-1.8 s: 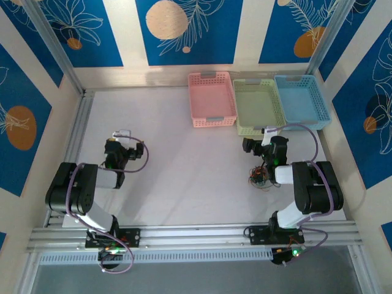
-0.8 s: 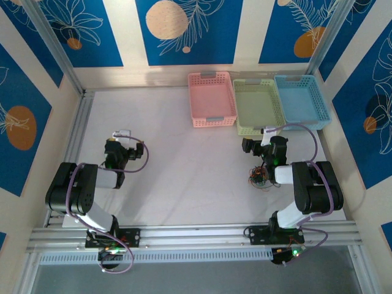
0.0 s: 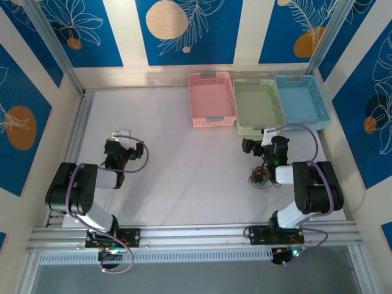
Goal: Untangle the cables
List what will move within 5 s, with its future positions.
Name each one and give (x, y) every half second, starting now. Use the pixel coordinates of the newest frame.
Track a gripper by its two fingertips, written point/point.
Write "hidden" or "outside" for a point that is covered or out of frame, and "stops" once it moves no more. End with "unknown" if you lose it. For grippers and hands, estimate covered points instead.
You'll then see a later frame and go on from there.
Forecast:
pink plastic basket: (212, 99) (212, 99) (212, 99) (212, 99) (210, 99) (199, 100) (188, 101) (177, 104) (167, 108) (162, 110) (161, 110)
green plastic basket: (258, 107) (258, 107) (258, 107) (258, 107) (256, 107) (244, 106) (233, 106) (222, 107) (212, 109) (208, 108) (208, 107)
blue plastic basket: (301, 102) (301, 102) (301, 102) (301, 102) (299, 102) (288, 101) (278, 101) (267, 100) (256, 100) (252, 100) (251, 100)
robot's left gripper: (117, 139)/(138, 140) (106, 135)/(129, 132) (123, 144)/(140, 140) (124, 146)/(141, 142) (124, 146)/(141, 142) (124, 146)/(141, 142) (125, 146)/(141, 142) stops
robot's right gripper: (247, 138)/(266, 137) (256, 114)/(278, 116) (268, 98)/(284, 105) (277, 99)/(288, 103) (274, 106)/(280, 107) (263, 104)/(264, 104) (252, 104)/(253, 104) (242, 105)/(242, 105) (231, 106)/(232, 106) (230, 105)/(230, 105) (225, 104)/(232, 105)

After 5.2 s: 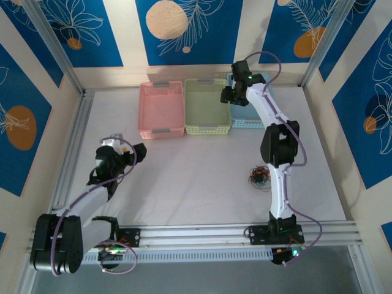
tangled multicoloured cable bundle: (260, 176) (260, 176) (260, 176) (260, 180) (245, 182) (213, 175) (189, 168) stops
long black cable: (268, 177) (268, 177) (268, 177) (269, 180) (255, 181) (223, 174) (198, 167) stops
teal cable: (259, 178) (259, 178) (259, 178) (260, 182) (244, 183) (211, 176) (187, 170) stops
twisted black cable: (259, 176) (259, 176) (259, 176) (260, 180) (245, 181) (212, 174) (188, 168) stops
robot's left gripper: (126, 148)/(142, 144) (128, 145)/(143, 142) (124, 145)/(140, 143) (126, 148)/(142, 145) (127, 149)/(142, 146) (127, 149)/(143, 146) (130, 152)/(145, 148) (141, 155)/(156, 153) (165, 163)/(178, 166) (175, 164)/(187, 167) (185, 163)/(196, 165)
robot's right gripper: (224, 100)/(236, 102) (247, 129)/(261, 133) (253, 163)/(269, 170) (253, 169)/(269, 175) (244, 177)/(254, 180) (207, 170)/(216, 171) (183, 163)/(193, 164) (182, 150)/(197, 151) (210, 159)/(221, 162) (204, 154)/(214, 157) (204, 154)/(214, 157)

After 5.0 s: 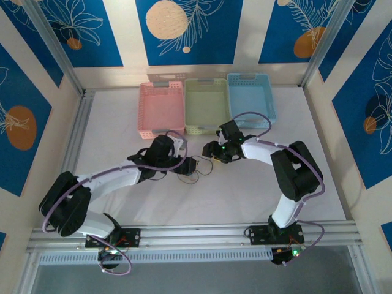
tangled multicoloured cable bundle: (189, 168) (188, 168) (188, 169) (187, 169) (186, 169) (186, 169) (186, 168) (187, 168) (179, 169) (180, 174) (187, 180)
long black cable: (198, 167) (197, 170) (195, 173) (193, 174) (191, 173) (190, 172) (189, 172) (191, 172) (205, 165) (216, 166) (225, 174)
teal cable: (187, 169) (187, 169) (187, 170) (186, 169) (186, 169) (186, 169) (186, 168) (187, 168) (179, 169) (180, 173) (187, 178)
twisted black cable: (188, 167) (188, 168) (188, 168) (187, 168) (186, 168) (186, 167) (186, 167) (187, 167) (179, 168) (180, 172) (187, 179)
robot's left gripper: (185, 163)/(196, 165) (188, 161)/(193, 163) (187, 164)/(188, 165) (186, 164)/(187, 164) (184, 164)/(185, 164) (183, 163)/(183, 163) (183, 163)/(183, 163) (184, 163)/(184, 163) (175, 163)/(176, 164) (163, 165)/(164, 165) (141, 159)/(143, 159)
robot's right gripper: (204, 154)/(214, 157) (204, 154)/(213, 157) (205, 157)/(214, 160) (197, 164)/(205, 162) (198, 168)/(206, 165) (197, 168)/(205, 163) (195, 169)/(201, 162) (195, 165)/(195, 164) (223, 147)/(223, 147) (253, 148)/(253, 148) (270, 154)/(270, 154)

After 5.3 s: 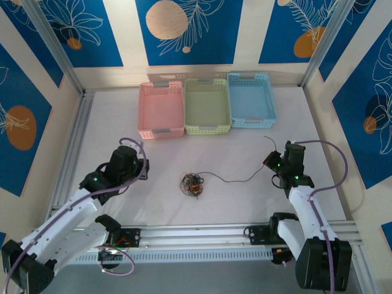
tangled multicoloured cable bundle: (192, 184) hidden hidden (190, 186) (178, 177) (158, 163) (137, 148) (135, 151) (145, 159) (149, 160) (149, 160)
long black cable: (230, 178) (230, 178) (230, 178) (230, 178) (233, 175) (238, 171) (242, 168) (247, 158) (249, 134) (232, 117) (222, 104)
teal cable: (191, 182) hidden hidden hidden hidden hidden hidden (140, 156) (147, 158) (151, 159) (151, 159)
twisted black cable: (192, 183) hidden hidden hidden hidden hidden hidden (138, 156) (144, 158) (148, 159) (148, 159)
robot's left gripper: (144, 161)/(146, 161) (178, 171)/(185, 173) (193, 185)/(203, 190) (184, 185)/(194, 189) (184, 189)/(193, 192) (186, 190)/(187, 190) (142, 161)/(143, 161) (111, 154)/(112, 154) (138, 166)/(138, 166) stops
robot's right gripper: (272, 156)/(272, 156) (269, 155)/(269, 155) (269, 155)/(269, 155) (268, 155)/(269, 155) (269, 155)/(269, 156) (269, 156)/(269, 156) (270, 156)/(270, 156) (272, 157)/(272, 157) (264, 139)/(264, 139) (262, 84)/(262, 84) (236, 69)/(236, 69)

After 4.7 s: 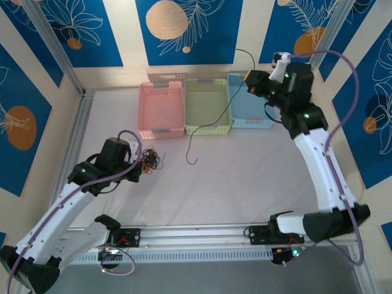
tangled multicoloured cable bundle: (149, 160) (149, 160) (149, 160) (149, 160) (149, 160) (149, 160) (150, 160) (159, 161) (175, 162) stops
long black cable: (219, 113) (223, 94) (220, 74) (206, 96) (209, 108) (211, 115) stops
teal cable: (151, 159) (151, 159) (151, 159) (151, 159) (151, 159) (151, 159) (152, 159) (160, 160) (176, 160) stops
twisted black cable: (148, 159) (148, 159) (148, 159) (148, 159) (148, 159) (148, 159) (149, 159) (157, 161) (173, 164) stops
robot's left gripper: (139, 166)/(140, 166) (139, 166)/(140, 166) (139, 167)/(140, 167) (139, 167)/(140, 167) (139, 167)/(140, 167) (139, 167)/(140, 167) (140, 167)/(140, 167) (147, 168)/(147, 168) (164, 169)/(165, 169) stops
robot's right gripper: (248, 74)/(248, 74) (235, 59)/(235, 59) (242, 29)/(242, 29) (221, 65)/(221, 65) (209, 102)/(209, 102) (211, 102)/(218, 104) (220, 86)/(229, 89) (222, 128)/(231, 129) (221, 160)/(226, 159) (188, 168)/(194, 166) (186, 160)/(190, 159)

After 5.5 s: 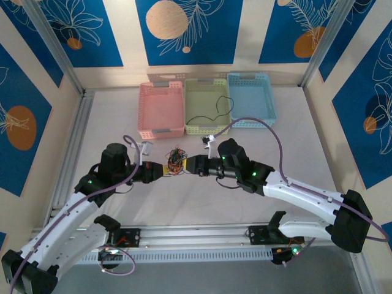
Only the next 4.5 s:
tangled multicoloured cable bundle: (176, 161) (176, 161) (178, 160) (182, 158) (187, 156) (152, 167) (129, 189) stops
teal cable: (177, 160) (177, 160) (180, 159) (194, 156) (218, 153) (242, 152) (243, 146) (245, 119) (248, 98) (248, 96)
twisted black cable: (175, 163) (175, 163) (175, 162) (174, 161) (170, 160) (146, 156) (142, 158) (146, 161) stops
robot's left gripper: (167, 168)/(167, 168) (167, 169)/(167, 169) (167, 169)/(167, 169) (164, 168)/(164, 168) (157, 166)/(157, 166) (132, 162)/(132, 162) (129, 164)/(130, 164) (134, 167)/(134, 167) stops
robot's right gripper: (184, 163)/(188, 162) (183, 161)/(186, 161) (184, 160)/(185, 159) (209, 151)/(209, 151) (246, 149)/(246, 149) (262, 156)/(262, 156) (262, 154)/(262, 154) (267, 117)/(267, 117) (270, 95)/(270, 95) (269, 96)/(269, 97)

